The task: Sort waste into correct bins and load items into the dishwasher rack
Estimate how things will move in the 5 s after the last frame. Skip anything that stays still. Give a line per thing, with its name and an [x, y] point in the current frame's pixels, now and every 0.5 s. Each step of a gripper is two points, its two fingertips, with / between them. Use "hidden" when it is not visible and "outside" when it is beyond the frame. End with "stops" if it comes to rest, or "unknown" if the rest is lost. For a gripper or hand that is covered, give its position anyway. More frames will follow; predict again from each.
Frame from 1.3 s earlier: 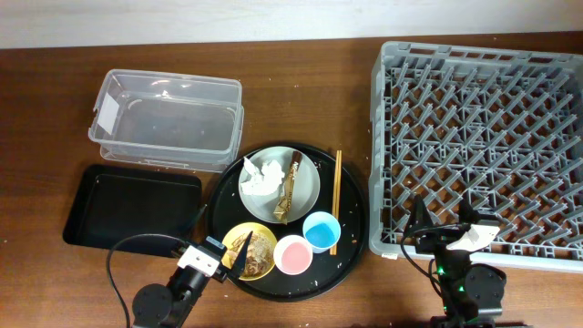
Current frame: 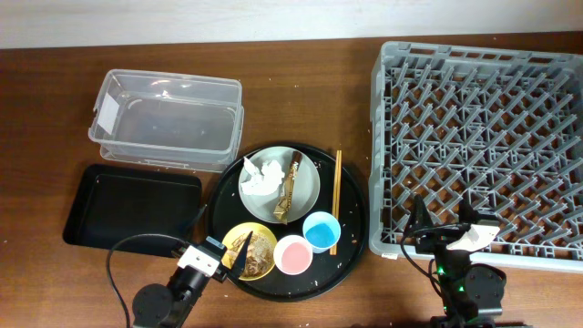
pink cup: [293, 254] [293, 254] [293, 254] [295, 252] [302, 239] [308, 226] [312, 219] [337, 218] [443, 201] [431, 198] [426, 202]
blue cup: [321, 231] [321, 231] [321, 231] [321, 230] [322, 222] [324, 214] stops
robot's left gripper: [207, 206]/[251, 232] [207, 206]/[251, 232] [219, 206]/[261, 240] [220, 180]/[263, 213] [278, 246]/[302, 252] [276, 210]/[276, 210] [302, 210]/[302, 210] [304, 203]/[304, 214] [288, 195]/[317, 215] [293, 195]/[328, 220] [227, 196]/[272, 206]
robot's right gripper: [418, 196]/[460, 201] [418, 196]/[460, 201] [380, 215]/[414, 201] [381, 226]/[416, 225] [377, 224]/[411, 222] [375, 225]/[403, 221] [317, 237]/[318, 213] [315, 242]/[317, 217] [440, 207]/[462, 218] [422, 183]/[459, 198] [318, 198]/[339, 186]

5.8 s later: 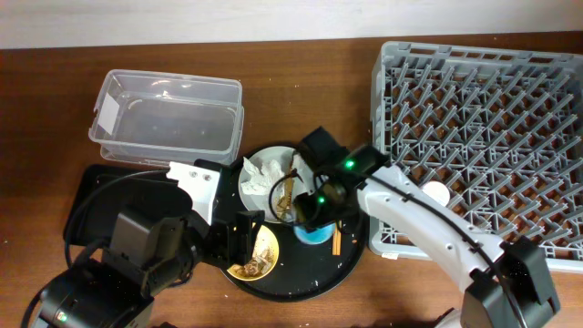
blue cup: [313, 225] [307, 219] [303, 200] [309, 199] [312, 193] [379, 197] [462, 203] hidden hidden hidden hidden
yellow bowl: [250, 251] [250, 251] [250, 251] [250, 251] [250, 251] [250, 251] [250, 251] [250, 251] [250, 251] hidden [166, 197]
food scraps: [250, 254] [250, 254] [250, 254] [250, 254] [250, 254] [250, 254] [250, 254] [250, 254] hidden hidden [161, 213]
robot's left gripper: [218, 204]/[262, 216] [259, 206]/[299, 216] [291, 216]/[291, 216] [299, 191]/[299, 191] [291, 182]/[292, 188] [275, 176]/[293, 192] [273, 181]/[291, 195] [252, 251]/[280, 256] [273, 265]/[279, 267] [255, 233]/[255, 233] [183, 184]/[183, 184]
robot's right gripper: [301, 224]/[317, 217] [390, 183]/[422, 188] [397, 203]/[431, 208] [308, 221]/[324, 187] [308, 227]/[312, 197] [486, 192]/[509, 209] [471, 181]/[505, 207] [423, 198]/[460, 202] [419, 196]/[454, 202] stops

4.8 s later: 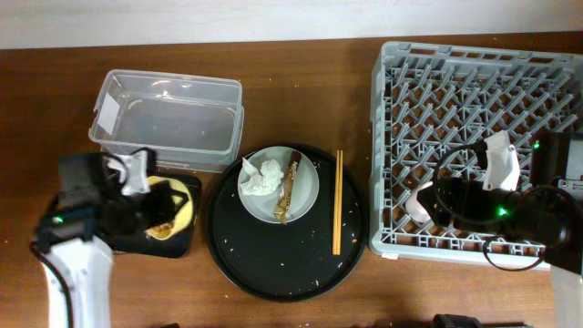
yellow bowl: [164, 208] [169, 180] [180, 191] [197, 209] [235, 235] [257, 247] stops
crumpled white napkin: [262, 178] [262, 178] [262, 178] [262, 178] [262, 178] [262, 178] [262, 178] [262, 178] hidden [192, 136] [192, 136]
robot's left gripper: [189, 198]/[189, 198] [168, 171]/[168, 171] [168, 177]/[168, 177] [217, 209]/[217, 209] [259, 243]/[259, 243] [273, 244]/[296, 248] [264, 173]/[294, 177] [267, 180]/[273, 180] [228, 107]/[231, 107] [250, 144]/[282, 148] [289, 194]/[289, 194]

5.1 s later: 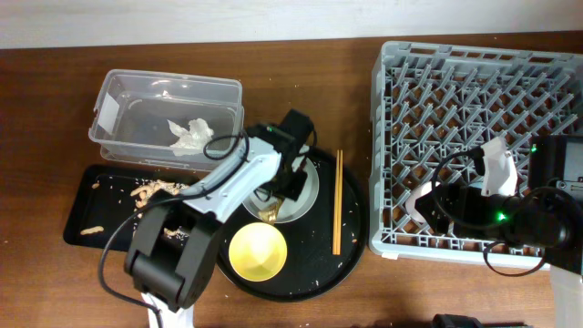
yellow bowl: [258, 251] [258, 251] [258, 251] [258, 251] [258, 251] [258, 251] [258, 251] [258, 251] [259, 251] [300, 225] [456, 120]
brown and gold wrapper: [280, 190] [186, 117] stops
robot's left gripper: [285, 193]/[285, 193] [176, 100]/[206, 97] [177, 137]/[234, 144] [171, 137]/[233, 150] [160, 183]/[218, 197] [177, 203]/[227, 214] stops
robot's right gripper: [417, 205]/[454, 210] [417, 204]/[454, 210] [413, 203]/[457, 210] [410, 197]/[452, 206] [404, 189]/[445, 202] [400, 187]/[440, 202] [400, 186]/[439, 201] [328, 200]/[370, 191] [270, 242]/[299, 236] [304, 237]/[305, 237] [501, 142]/[502, 143]

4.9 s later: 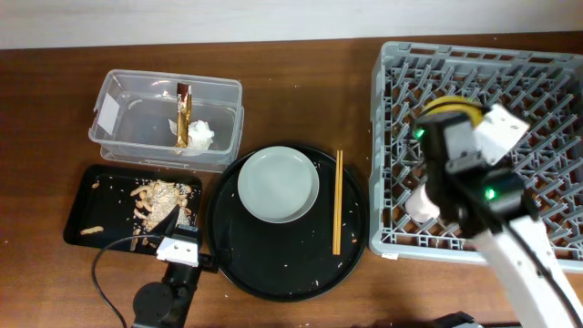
yellow bowl: [452, 120] [471, 118] [462, 130] [453, 141] [448, 148] stops
grey plate: [279, 184] [279, 184] [279, 184] [279, 184] [287, 176] [309, 154] [517, 89] [509, 129] [506, 145] stops
robot's right gripper: [483, 147]/[483, 147] [490, 123]/[490, 123] [500, 131]/[501, 131] [411, 137]/[442, 127] [303, 197]/[326, 196] [324, 188]/[325, 188] [556, 133]/[556, 133] [541, 129]/[542, 130] [407, 134]/[443, 130] [325, 206]/[336, 205] [324, 211]/[336, 210]

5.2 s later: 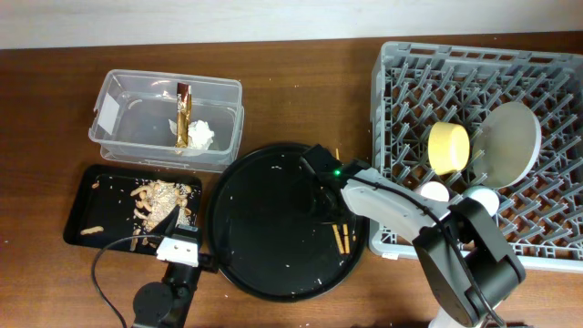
wooden chopstick: [343, 200] [358, 155] [392, 159] stops
wooden chopstick: [328, 203] [342, 206] [342, 206] [342, 206] [411, 135] [394, 155] stops
robot's right gripper: [330, 217]/[332, 216] [361, 170]/[361, 170] [380, 162]/[400, 164] [331, 202]/[350, 203] [405, 136]/[406, 136] [368, 161]/[413, 157] [416, 202]/[475, 178] [392, 210]/[437, 197] stops

